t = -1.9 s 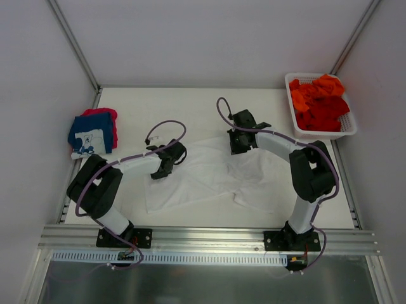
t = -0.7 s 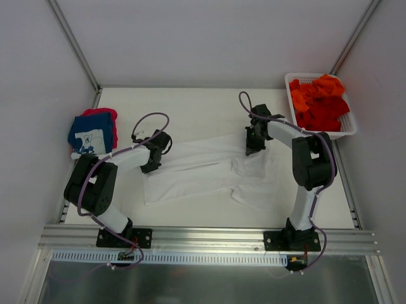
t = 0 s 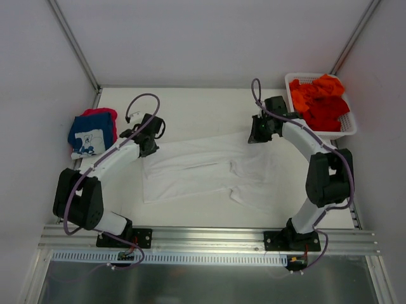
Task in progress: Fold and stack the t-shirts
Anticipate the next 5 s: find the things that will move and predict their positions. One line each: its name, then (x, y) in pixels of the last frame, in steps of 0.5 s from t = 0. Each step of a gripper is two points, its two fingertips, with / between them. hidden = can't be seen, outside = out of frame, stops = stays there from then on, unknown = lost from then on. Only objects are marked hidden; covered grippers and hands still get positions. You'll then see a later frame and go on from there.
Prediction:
white t-shirt: (214, 169) (214, 169) (214, 169) (214, 169) (214, 165) (217, 162) (219, 157) stops
robot's left gripper: (145, 151)/(148, 150) (152, 153)/(153, 153) (160, 149)/(161, 149) (160, 153)/(161, 153) (164, 145)/(165, 144) (165, 136)/(165, 136) (166, 130)/(167, 130) (165, 128)/(165, 128) (148, 147)/(171, 141) (141, 181)/(162, 175) (144, 181)/(165, 176)
robot's right gripper: (249, 142)/(249, 142) (254, 145)/(254, 145) (257, 145)/(257, 145) (259, 143)/(259, 143) (256, 139)/(256, 139) (261, 132)/(261, 132) (260, 125)/(260, 125) (261, 126)/(262, 126) (246, 140)/(265, 139) (251, 180)/(271, 181) (254, 193)/(274, 194)

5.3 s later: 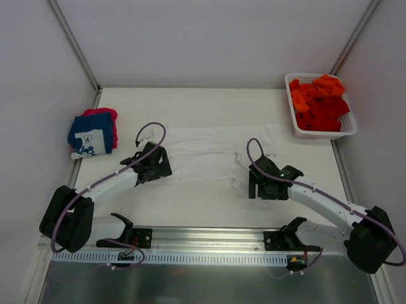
white t-shirt: (219, 158) (219, 158) (219, 158) (219, 158) (219, 158) (219, 157) (219, 156) (219, 155) (218, 151) (218, 147) (217, 143)
robot's left gripper: (146, 177)/(167, 171) (147, 175)/(169, 169) (151, 176)/(167, 172) (151, 176)/(167, 173) (151, 175)/(166, 172) (157, 175)/(159, 175) (158, 176)/(159, 176) (155, 171)/(156, 171) (149, 164)/(149, 164) (152, 160)/(153, 159) (151, 149)/(151, 149)
robot's right gripper: (254, 196)/(274, 197) (254, 202)/(275, 202) (254, 200)/(268, 199) (255, 201)/(272, 200) (253, 199)/(270, 199) (259, 198)/(259, 198) (265, 196)/(265, 196) (263, 175)/(263, 175) (260, 157)/(260, 157) (262, 141)/(262, 141) (261, 131)/(261, 131)

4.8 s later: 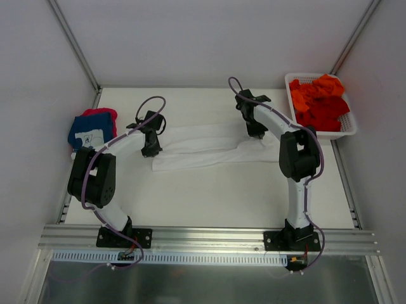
white t-shirt: (218, 144) (217, 141) (217, 139) (216, 137) (216, 135) (215, 134) (215, 134) (215, 134) (215, 134) (215, 134) (215, 140)
robot's left gripper: (152, 155)/(153, 155) (149, 148)/(150, 147) (149, 144)/(150, 144) (149, 135)/(150, 135) (150, 127)/(151, 127) (147, 123)/(155, 121) (138, 124)/(158, 117) (158, 134)/(159, 133) (163, 130)/(164, 130) (165, 135)/(166, 134) (166, 155)/(166, 155)
robot's right gripper: (262, 138)/(262, 138) (260, 121)/(260, 121) (261, 129)/(261, 129) (261, 130)/(261, 130) (261, 131)/(261, 131) (258, 133)/(263, 132) (252, 130)/(272, 125) (253, 125)/(253, 125) (245, 141)/(245, 141) (246, 141)/(246, 141) (243, 137)/(243, 137)

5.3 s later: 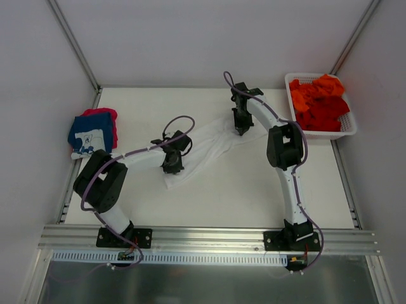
white t-shirt: (214, 143) (220, 158) (224, 168) (225, 169) (225, 170) (225, 170) (228, 171) (230, 173) stops
robot's left gripper: (175, 173)/(176, 173) (194, 206)/(195, 206) (222, 229)/(223, 229) (231, 231)/(231, 232) (198, 208)/(199, 208) (195, 211)/(196, 212) (199, 214)/(199, 214) (222, 224)/(223, 224) (200, 189)/(224, 194) (191, 158)/(214, 162) (189, 176)/(207, 179)
robot's right gripper: (242, 134)/(242, 134) (243, 137)/(243, 137) (245, 142)/(245, 142) (246, 137)/(248, 137) (242, 130)/(242, 130) (241, 139)/(241, 139) (236, 136)/(236, 136) (229, 134)/(229, 134) (223, 128)/(238, 127) (252, 150)/(260, 148) (256, 188)/(260, 187)

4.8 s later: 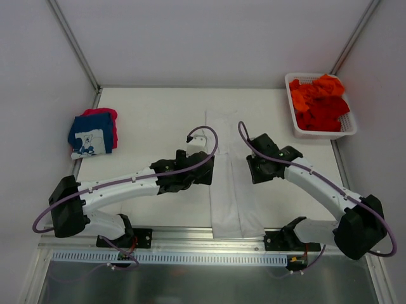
robot's left gripper: (190, 169)/(209, 173) (190, 179)/(208, 182) (200, 198)/(217, 202) (205, 214)/(223, 219) (203, 222)/(222, 226) (203, 225)/(222, 229) (192, 224)/(211, 228) (184, 206)/(204, 209) (179, 204)/(201, 206) (179, 207)/(200, 210) (182, 208)/(203, 211)
robot's right gripper: (254, 181)/(258, 180) (255, 196)/(259, 195) (255, 217)/(268, 215) (254, 221)/(270, 219) (251, 224)/(268, 222) (235, 222)/(253, 218) (239, 223)/(248, 221) (238, 225)/(246, 223) (237, 224)/(237, 224) (237, 224)/(237, 224) (224, 226)/(245, 219)

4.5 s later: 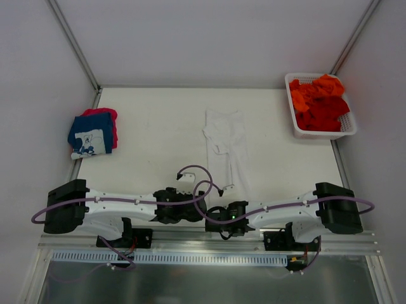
white t-shirt: (230, 174) (229, 174) (229, 173) (228, 173) (227, 173) (227, 174) (227, 173) (226, 168) (226, 159) (225, 151) (223, 145)
robot's left gripper: (179, 207)/(200, 210) (181, 208)/(202, 211) (197, 216)/(215, 219) (209, 225)/(226, 226) (213, 227)/(227, 227) (219, 232)/(220, 232) (215, 230)/(217, 230) (209, 211)/(210, 211) (210, 185)/(211, 186) (207, 162)/(208, 162) (208, 148)/(209, 148)
robot's right gripper: (237, 224)/(238, 224) (224, 227)/(245, 219) (239, 225)/(262, 220) (240, 228)/(262, 225) (235, 230)/(255, 228) (244, 229)/(245, 229) (243, 228)/(243, 228) (239, 211)/(240, 211) (240, 186)/(240, 186) (235, 168)/(235, 168) (233, 156)/(233, 156)

